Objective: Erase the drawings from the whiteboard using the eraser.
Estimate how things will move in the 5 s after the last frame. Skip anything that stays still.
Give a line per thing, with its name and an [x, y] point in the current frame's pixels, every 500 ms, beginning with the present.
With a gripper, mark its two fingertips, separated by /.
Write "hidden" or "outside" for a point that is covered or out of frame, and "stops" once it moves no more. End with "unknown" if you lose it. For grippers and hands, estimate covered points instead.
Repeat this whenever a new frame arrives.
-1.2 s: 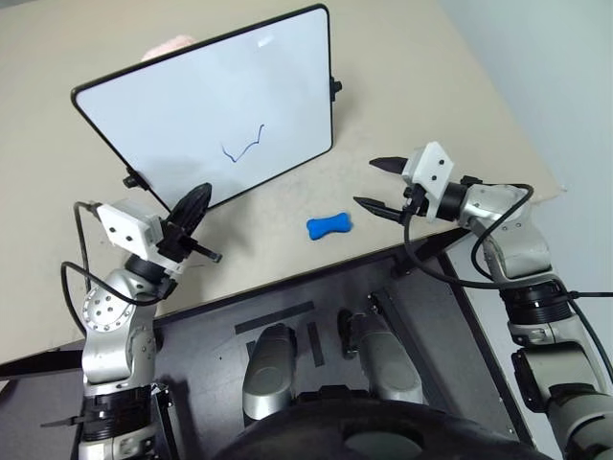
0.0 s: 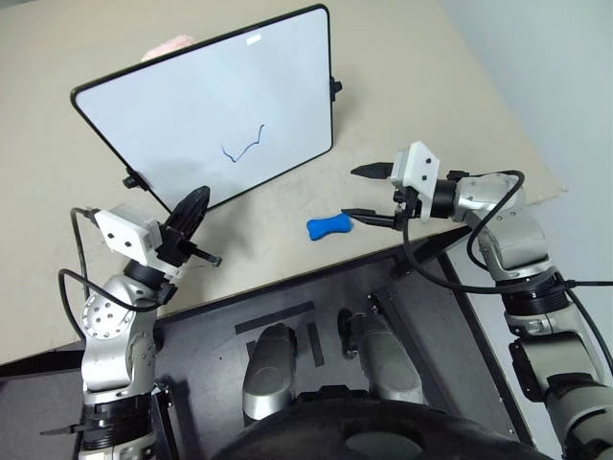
blue bone-shaped eraser: [329, 226] [327, 226] [326, 225] [311, 194] [273, 116] [263, 127] [263, 137] [262, 148] [256, 124] [245, 138] [237, 156]
left gripper: [207, 186]/[206, 192] [212, 184]/[211, 190] [219, 183]/[217, 188] [220, 183]/[219, 188] [218, 184]/[216, 190] [218, 182]/[216, 188] [218, 182]/[216, 188] [217, 181]/[216, 187] [215, 185]/[214, 191] [213, 188]/[212, 193] [212, 189]/[211, 195]
right gripper: [351, 172]/[341, 211] [337, 198]/[334, 227] [328, 213]/[325, 230] [309, 187]/[307, 199] [272, 107]/[271, 119] [261, 116]/[262, 129] [260, 127]/[263, 139] [259, 137]/[263, 149] [254, 112]/[261, 126] [244, 125]/[250, 140] [236, 144]/[242, 158]

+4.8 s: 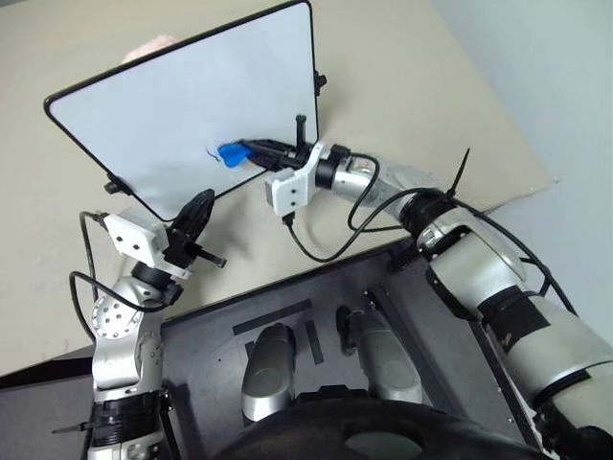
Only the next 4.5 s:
blue bone-shaped eraser: [239, 153] [235, 159] [220, 141] [221, 179] [212, 150] [223, 166] [219, 151] [218, 161] [274, 176] [334, 208]
right gripper: [238, 141]/[243, 155] [235, 148]/[240, 162] [219, 127]/[226, 143] [219, 169]/[227, 182] [210, 138]/[218, 153] [221, 154]/[228, 167] [217, 138]/[224, 153] [217, 148]/[224, 163] [272, 167]/[274, 179] [333, 195]/[331, 214]

